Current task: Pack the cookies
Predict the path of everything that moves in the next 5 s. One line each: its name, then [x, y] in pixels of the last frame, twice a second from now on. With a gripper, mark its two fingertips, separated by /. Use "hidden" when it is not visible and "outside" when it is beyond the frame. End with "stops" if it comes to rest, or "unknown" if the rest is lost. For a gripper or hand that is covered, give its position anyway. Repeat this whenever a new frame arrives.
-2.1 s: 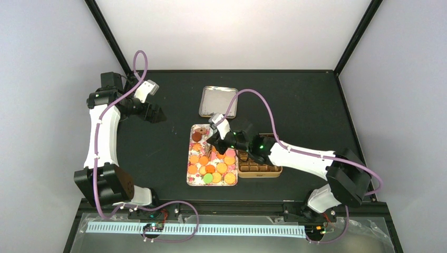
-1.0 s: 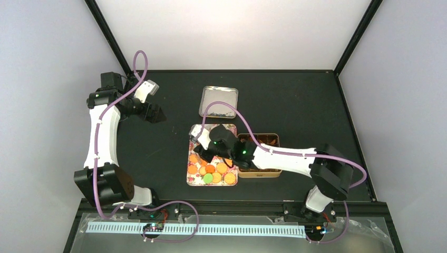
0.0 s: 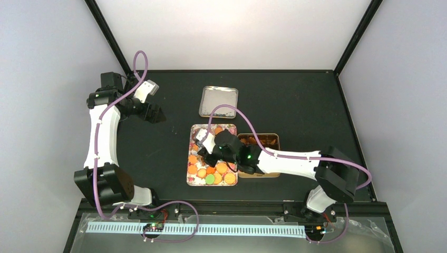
white-handled metal tongs: [199, 145] [223, 137] [245, 130] [244, 131] [244, 131] [244, 130] [246, 129] [246, 128] [247, 126] [218, 128] [189, 138]
orange round cookie: [203, 160] [223, 150] [241, 140] [243, 144] [244, 145] [244, 148] [244, 148] [244, 149] [243, 150] [242, 150] hidden
right gripper: [198, 153]/[201, 150] [221, 143]/[224, 141] [242, 134]/[247, 132] [242, 137]/[247, 134] [242, 137]/[247, 134] [243, 136]/[248, 133] [244, 134]/[249, 132] [245, 133]/[250, 131] [246, 132]/[251, 130] [214, 131]/[219, 129] [188, 146]/[192, 142]

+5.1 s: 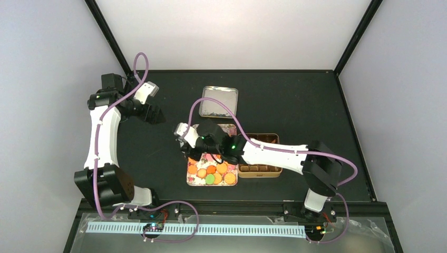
white-handled metal tongs: [182, 140] [184, 141] [186, 141] [188, 139] [195, 135] [210, 129] [234, 125] [250, 126] [249, 127] [247, 127] [238, 130]
orange flower-shaped cookie: [193, 159] [193, 159] hidden hidden hidden hidden [235, 141] [252, 144] [253, 146] stops
right gripper: [181, 150]/[185, 145] [183, 151]/[187, 147] [186, 150]/[190, 146] [189, 148]/[192, 145] [195, 143]/[198, 140] [208, 135]/[212, 132] [231, 131]/[235, 129] [249, 133]/[253, 130] [248, 134]/[252, 131] [247, 135]/[253, 131] [249, 130]/[256, 126]

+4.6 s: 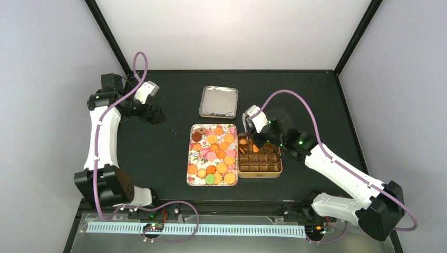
white-handled metal tongs: [247, 126] [236, 131] [221, 128] [218, 126] [218, 126] [218, 126] [218, 126] [217, 124] [221, 115] [227, 120] [228, 123]
left gripper: [167, 119]/[163, 122] [167, 119]/[163, 122] [169, 120]/[165, 123] [198, 125]/[193, 128] [215, 125]/[210, 130] [217, 126]/[214, 130] [217, 126]/[216, 130] [217, 124]/[215, 127] [219, 114]/[217, 119] [223, 119]/[220, 124] [224, 122]/[220, 127]
right gripper: [247, 135]/[253, 131] [250, 129]/[256, 124] [248, 126]/[255, 122] [248, 123]/[256, 119] [262, 121]/[271, 116] [268, 120]/[277, 115] [271, 120]/[279, 115] [269, 120]/[277, 115] [261, 132]/[268, 127] [256, 127]/[265, 122] [240, 125]/[248, 120]

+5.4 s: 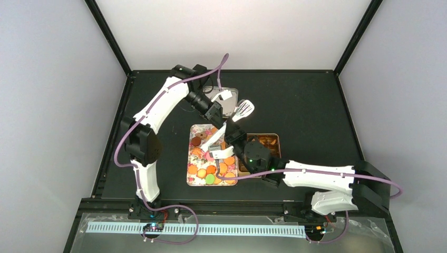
white-handled metal tongs: [228, 126] [224, 124] [230, 101] [237, 94] [239, 94] [239, 96] [239, 98] [238, 100] [237, 104] [236, 104] [236, 108]
left gripper: [224, 124]/[221, 129] [224, 120]/[220, 125] [210, 105]/[206, 109] [218, 110]/[214, 115] [229, 109]/[226, 115] [229, 109]/[226, 115] [230, 110]/[226, 116] [230, 111]/[226, 117] [229, 114]/[225, 120] stops
right gripper: [226, 124]/[232, 120] [222, 121]/[228, 116] [229, 115]/[235, 112] [233, 113]/[239, 108] [231, 110]/[237, 103] [230, 111]/[236, 104] [228, 112]/[236, 104] [228, 114]/[235, 105] [228, 116]/[234, 109] [226, 121]/[234, 112] [240, 120]/[242, 113]

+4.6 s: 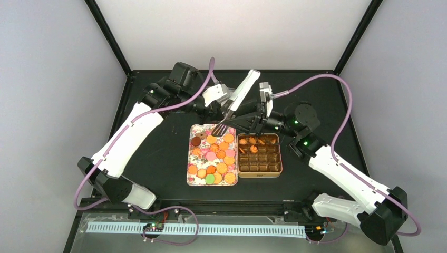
white-handled metal tongs: [236, 103] [235, 110] [234, 113] [234, 115] [233, 115] [234, 115] [235, 116] [237, 117] [231, 122] [217, 130] [205, 135]
left gripper: [230, 113]/[226, 120] [229, 119]/[225, 125] [228, 121]/[223, 128] [227, 122]/[222, 129] [227, 122]/[222, 129] [225, 124]/[219, 131] [220, 126]/[214, 133] [216, 128]/[209, 135] [198, 127]/[192, 132] [173, 113]/[169, 119] [163, 111]/[159, 115]
right gripper: [225, 123]/[234, 112] [246, 119]/[245, 113] [239, 114]/[243, 109] [237, 112]/[242, 107] [237, 113]/[242, 108] [237, 114]/[242, 109] [237, 115]/[241, 111] [237, 117]/[241, 114] [230, 123]/[234, 120] [214, 134]/[219, 131] [202, 140]/[206, 137]

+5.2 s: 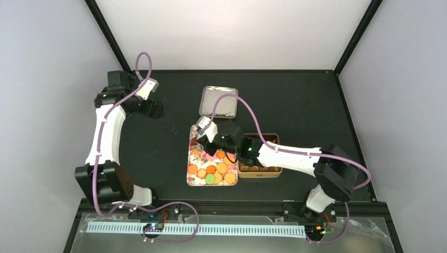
white-handled metal tongs: [200, 135] [196, 137] [195, 139] [193, 142] [198, 140] [221, 131] [241, 135] [262, 138] [268, 139] stops
orange swirl cookie: [196, 152] [196, 152] [196, 152] hidden hidden hidden hidden [265, 149] [264, 149] stops
right gripper: [197, 141]/[202, 138] [194, 143]/[199, 140] [193, 145]/[197, 143] [192, 148]/[196, 145] [196, 145]/[200, 142] [218, 134]/[222, 131] [238, 140]/[243, 137] [259, 146]/[263, 143] [265, 147]/[270, 145] stops

